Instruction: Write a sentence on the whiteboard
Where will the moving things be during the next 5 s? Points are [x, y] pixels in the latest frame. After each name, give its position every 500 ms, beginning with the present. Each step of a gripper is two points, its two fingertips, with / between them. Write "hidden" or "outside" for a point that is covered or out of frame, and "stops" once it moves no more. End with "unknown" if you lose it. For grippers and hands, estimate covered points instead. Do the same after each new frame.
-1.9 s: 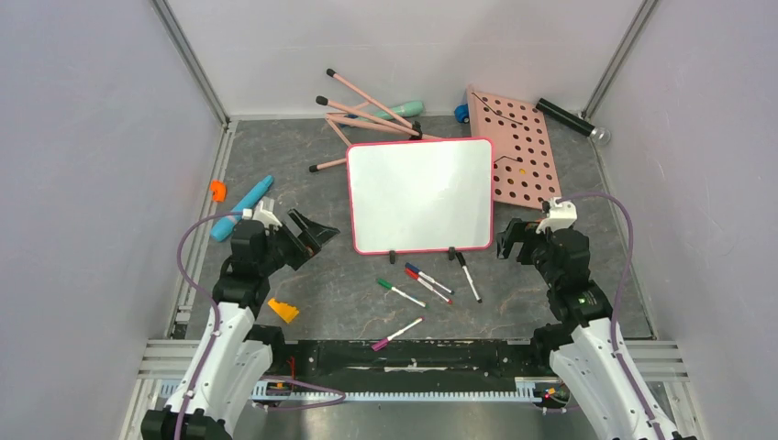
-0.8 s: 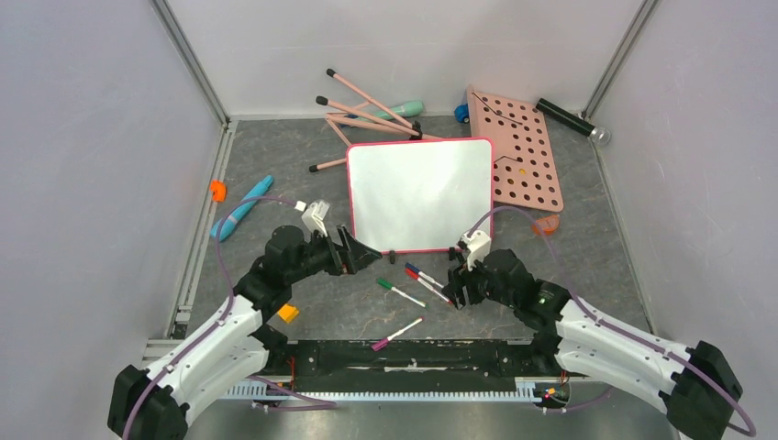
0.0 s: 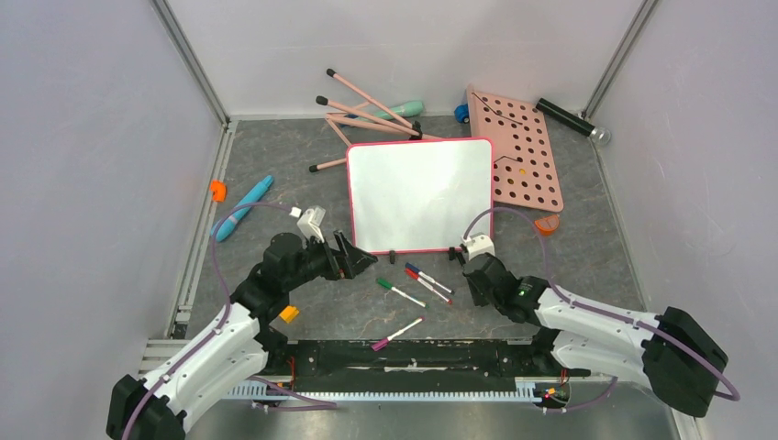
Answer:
white marker with black tip: hidden [456, 287] [442, 286] [427, 285] [417, 279] [419, 259] [422, 255] [423, 255] [432, 266] [448, 260] [461, 255]
black marker cap: [461, 259] [443, 269] [426, 268] [410, 267] [399, 263] [398, 248] [399, 244] [400, 245] [356, 224] [337, 242] [315, 273]
robot's left gripper: [354, 257]/[375, 257] [367, 260]/[386, 260] [381, 261]/[397, 258] [395, 266]/[400, 264] [401, 259]/[401, 259] [402, 242]/[402, 242] [403, 238]/[403, 238] [406, 241]/[406, 241] [365, 223]/[365, 223] [339, 239]/[339, 239] [314, 272]/[314, 272]
robot's right gripper: [472, 288]/[477, 287] [462, 296]/[462, 296] [433, 298]/[433, 298] [421, 291]/[421, 291] [415, 287]/[430, 269] [419, 267]/[429, 260] [420, 257]/[421, 256] [417, 258]/[417, 257] [428, 268]/[429, 267] [445, 263]/[446, 262] [456, 252]/[458, 251]

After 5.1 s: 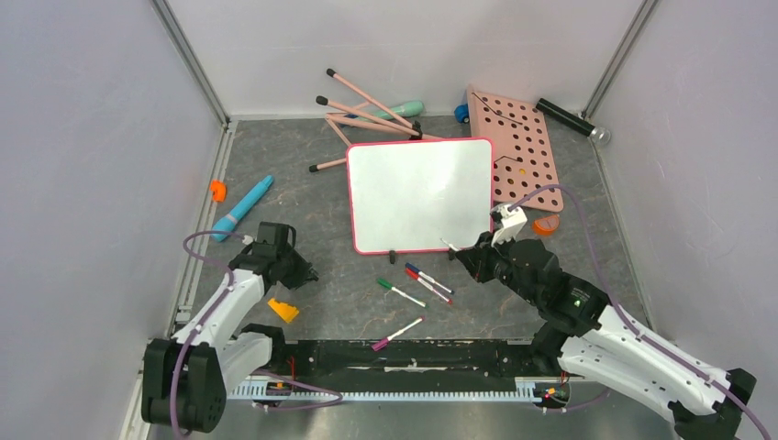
white marker with black tip: [462, 254] [466, 255] [465, 249] [464, 242] [466, 231] [467, 222] [461, 225] [460, 204] [465, 195] stops
robot's left gripper: [313, 275]/[313, 275] [309, 278]/[313, 274] [305, 275]/[325, 257] [318, 242]/[340, 231] [325, 220]/[347, 215] [337, 197]/[358, 201] [355, 203]/[366, 210] [351, 187]/[355, 193] [339, 188]/[343, 193] [346, 188]/[350, 192] [367, 193]/[370, 200]
robot's right gripper: [458, 252]/[459, 251] [463, 254]/[464, 253] [462, 251]/[463, 250] [461, 240]/[463, 240] [467, 228]/[469, 227] [465, 222]/[467, 221] [455, 225]/[456, 224] [455, 198]/[458, 198] [463, 190]/[466, 189] [462, 196]/[464, 196] [457, 196]/[459, 195]

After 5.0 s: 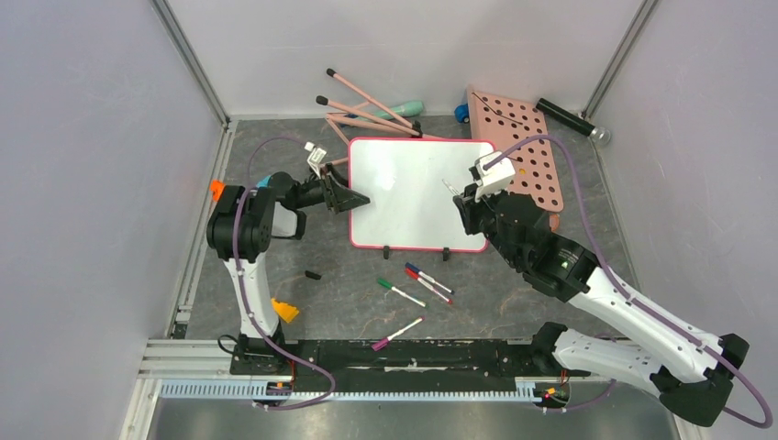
white marker with black tip: [461, 197] [449, 201] [426, 203] [402, 187] [388, 180] stops
robot's left gripper: [367, 191]/[369, 199] [370, 208]/[372, 210] [375, 211]/[376, 213] stops
robot's right gripper: [457, 195]/[459, 195] [447, 201]/[449, 200] [422, 199]/[424, 198] [397, 182]/[398, 181] [381, 172]/[383, 171] [375, 167]/[376, 167] [376, 168]/[378, 168] [377, 169]/[379, 169] [381, 181]/[382, 180] [380, 177]/[382, 177] [378, 170]/[380, 170]

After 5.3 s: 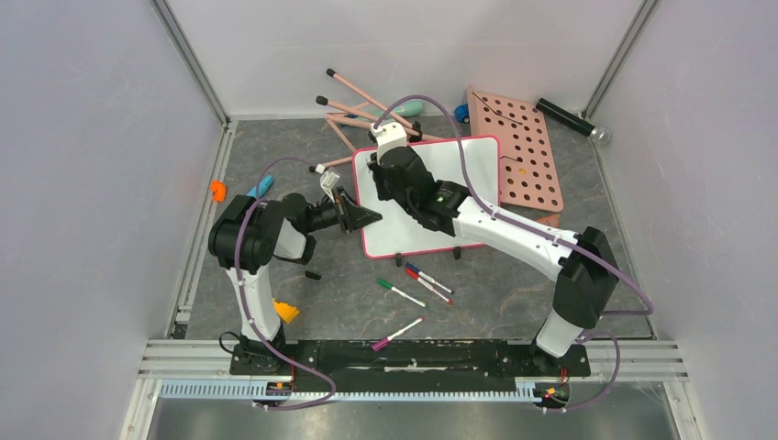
white marker with black tip: [384, 177] [387, 177] [393, 176] [394, 172] [394, 171] [397, 179] [401, 183] [404, 179] stops
robot's right gripper: [378, 173]/[380, 172] [384, 171]/[386, 170] [390, 170]/[392, 169] [389, 164]/[391, 164] [391, 165]/[393, 165] [393, 173]/[395, 172] [394, 182]/[396, 181] [398, 174]/[400, 173] stops

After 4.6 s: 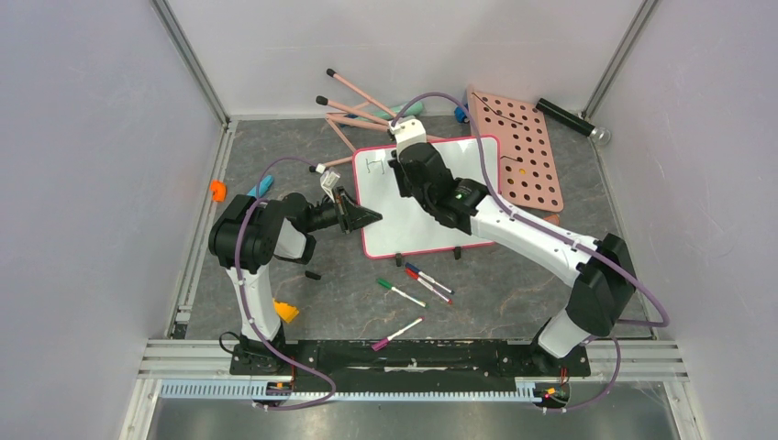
robot's right gripper: [403, 170]/[404, 169] [399, 173]/[400, 172] [405, 175]/[407, 175] [407, 173]/[409, 172] [403, 169]/[405, 169] [407, 170]/[409, 169] [413, 168]/[415, 167] [411, 170]/[413, 169] [411, 168]/[413, 167] [412, 183]/[414, 182] [412, 178]/[413, 177]

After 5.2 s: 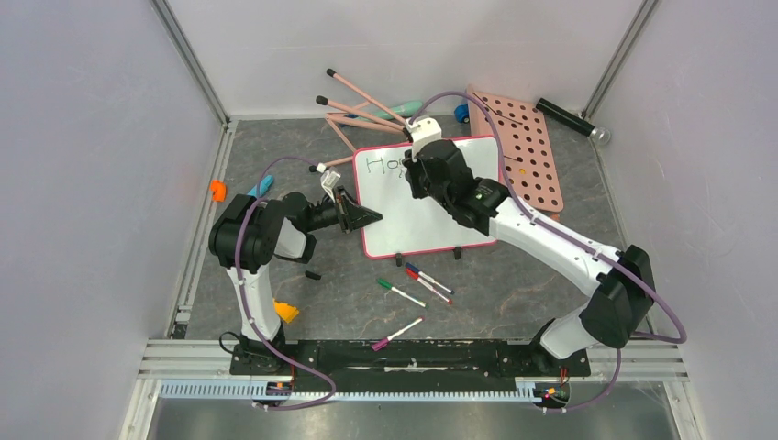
robot's right gripper: [411, 173]/[413, 172] [412, 168]/[414, 167] [414, 167]/[416, 167] [418, 168]/[420, 167] [414, 175]/[416, 174] [413, 173]/[415, 172] [426, 164]/[427, 163] stops

